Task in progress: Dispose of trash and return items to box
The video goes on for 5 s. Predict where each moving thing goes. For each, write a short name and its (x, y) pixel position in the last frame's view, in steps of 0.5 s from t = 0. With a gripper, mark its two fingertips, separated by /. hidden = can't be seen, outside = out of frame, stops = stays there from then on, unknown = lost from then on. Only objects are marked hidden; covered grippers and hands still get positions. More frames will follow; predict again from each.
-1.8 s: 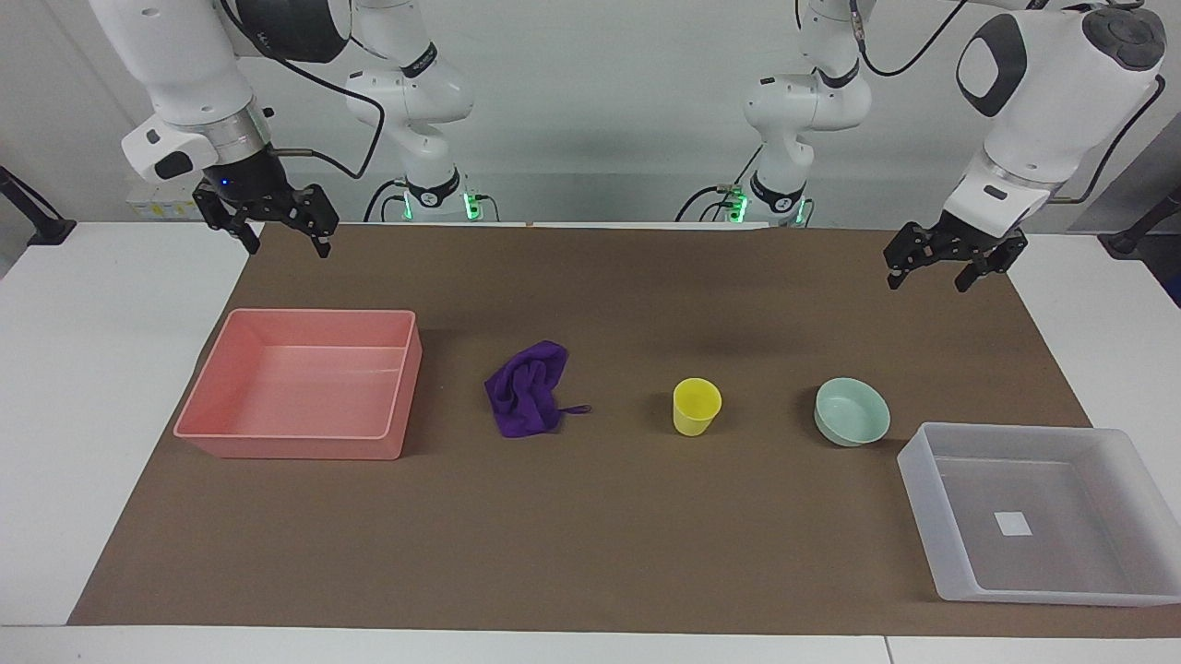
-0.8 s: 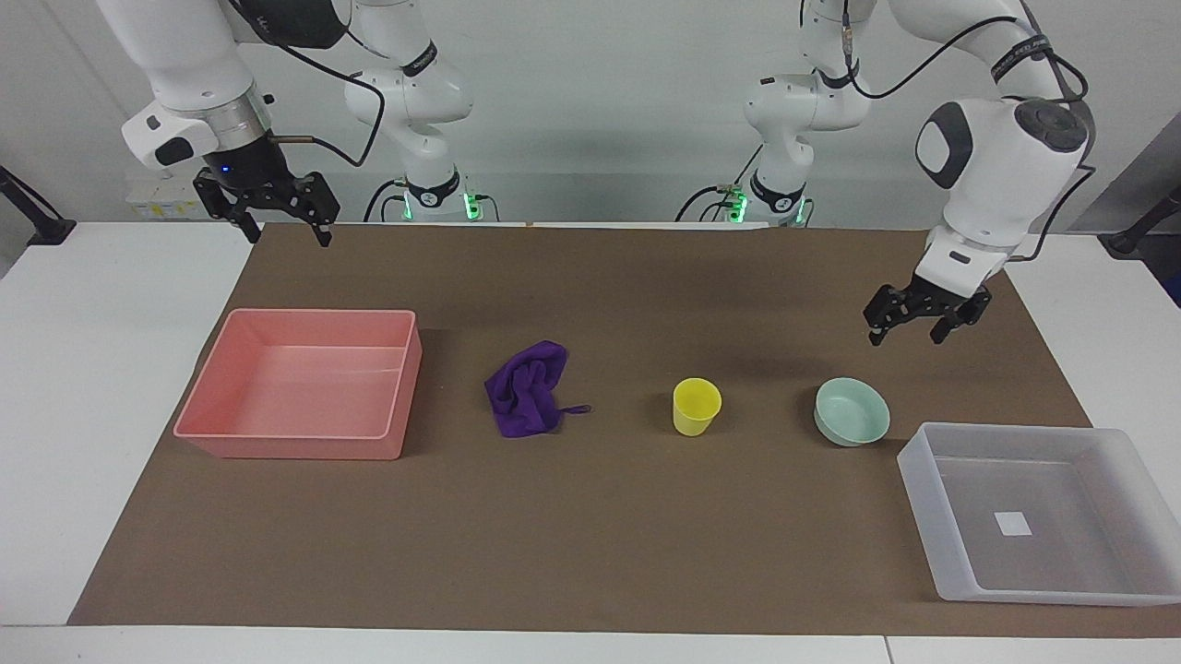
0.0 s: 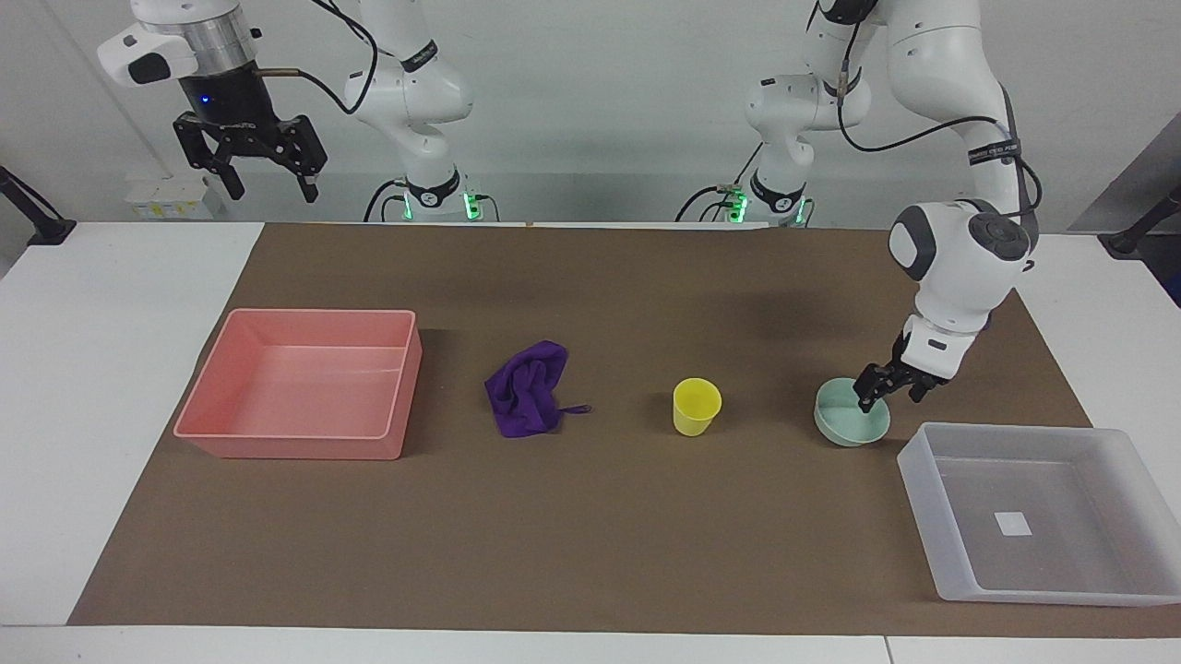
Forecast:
mint green bowl: (851, 411) (851, 411) (853, 401) (874, 388) (941, 435) (1010, 486) (1039, 511) (1034, 516) (1027, 518) stops
purple cloth: (528, 389) (528, 389) (528, 389) (528, 389) (528, 389) (528, 389) (528, 389) (529, 388) (525, 370) (487, 338) (380, 337)
robot's left gripper: (866, 411)/(913, 402) (858, 421)/(895, 413) (876, 410)/(877, 410) (908, 391)/(910, 391) (978, 420)/(980, 420) (1046, 485)/(1048, 484) (1072, 510)/(1074, 509) (1061, 512)/(1063, 512) (1046, 514)/(1075, 506) (1032, 496)/(1086, 488) (884, 429)/(948, 434)
robot's right gripper: (240, 194)/(309, 197) (239, 188)/(308, 191) (241, 189)/(311, 191) (279, 228)/(346, 229) (380, 298)/(444, 295) (454, 349)/(512, 344) (503, 393)/(553, 386) (509, 391)/(531, 388) (511, 366)/(515, 365) (473, 316)/(477, 316) (353, 317)/(358, 317)

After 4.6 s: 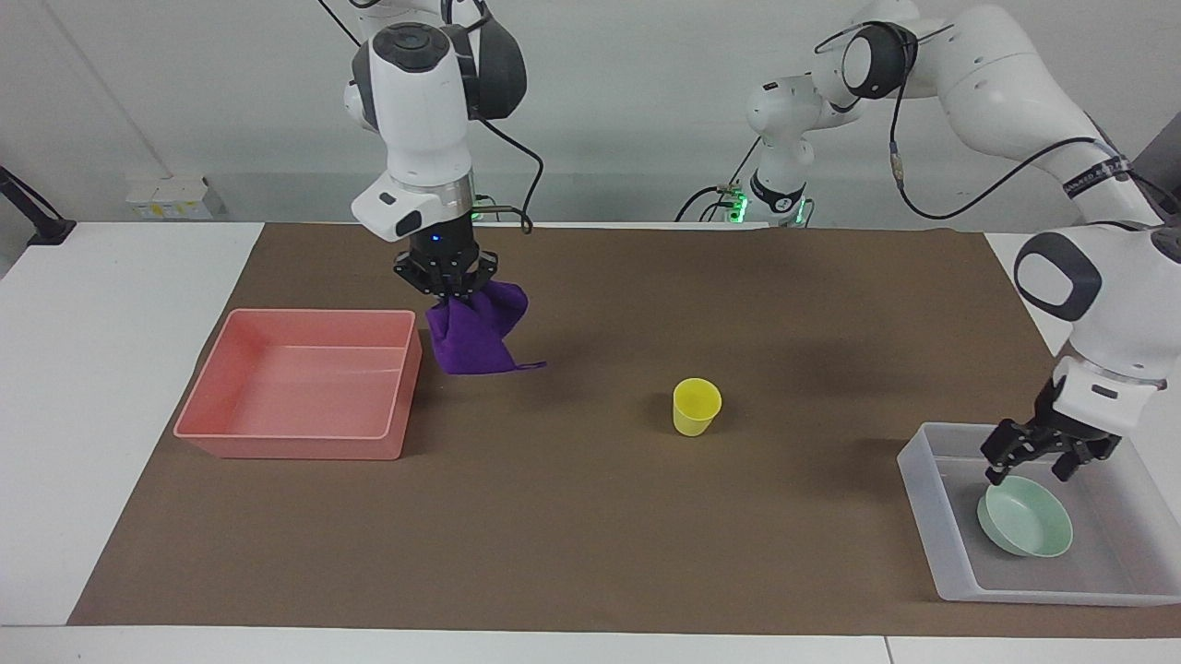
purple cloth: (476, 330) (350, 339) (316, 366) (330, 378) (336, 387) stops
yellow cup: (696, 406) (696, 406) (696, 406) (696, 406) (708, 407) (802, 411) (946, 433) (1039, 470) (1041, 495) (1024, 498) (1024, 498)
robot's left gripper: (1002, 481)/(1063, 477) (845, 422)/(908, 427) (739, 411)/(793, 419) (699, 407)/(731, 414) (721, 415)/(722, 416) (822, 416)/(824, 416) (975, 433)/(977, 432) (1070, 471)/(1073, 470) (1067, 494)/(1069, 494) (1045, 497)/(1047, 497) (1037, 496)/(1054, 493)
robot's right gripper: (452, 310)/(457, 310) (320, 320)/(325, 320) (278, 350)/(283, 350) (307, 367)/(311, 367) (288, 372)/(317, 372) (280, 349)/(339, 352) (311, 312)/(374, 319) (284, 246)/(351, 255) (271, 222)/(338, 229) (267, 220)/(336, 223) (266, 215)/(333, 217)

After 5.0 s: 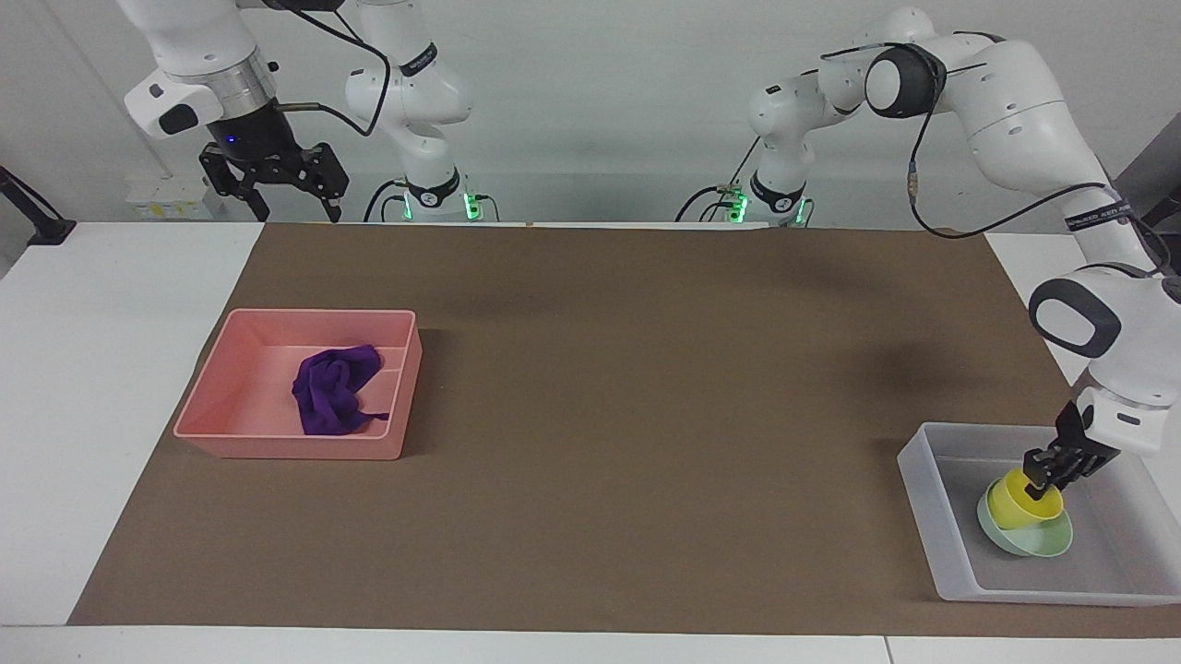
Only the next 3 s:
robot's left gripper: (1038, 497)/(1053, 493) (1023, 465)/(1082, 464) (934, 386)/(999, 394) (892, 318)/(956, 329) (892, 289)/(959, 299) (896, 283)/(965, 292) (895, 284)/(964, 290)

